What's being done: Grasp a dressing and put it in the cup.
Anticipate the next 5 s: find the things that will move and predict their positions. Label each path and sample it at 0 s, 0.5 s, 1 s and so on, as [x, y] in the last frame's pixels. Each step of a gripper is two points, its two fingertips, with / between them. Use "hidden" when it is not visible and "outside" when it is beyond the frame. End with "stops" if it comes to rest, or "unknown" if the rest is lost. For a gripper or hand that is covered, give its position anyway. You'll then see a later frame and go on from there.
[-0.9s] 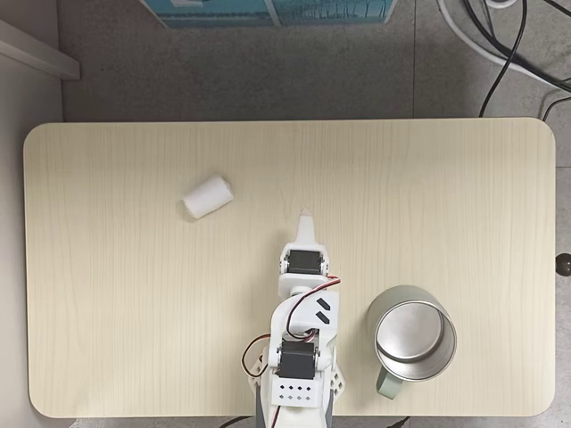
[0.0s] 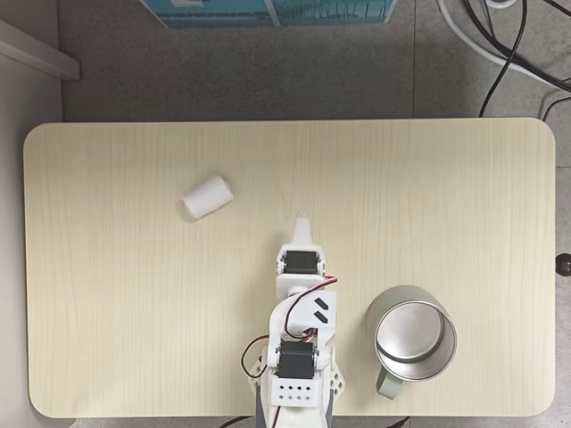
white gauze roll: [208, 197] [208, 197] [208, 197] hidden hidden hidden [256, 202] [334, 221] [397, 293] [416, 336] [402, 337]
white robot gripper: [302, 218]/[302, 213] [272, 212]/[274, 218] [229, 195]/[239, 225] [204, 184]/[220, 223] [204, 188]/[216, 215] [206, 191]/[214, 211] [234, 193]/[240, 212] [334, 212]/[331, 230] [400, 285]/[392, 301] [429, 326]/[413, 343] [447, 315]/[412, 344]

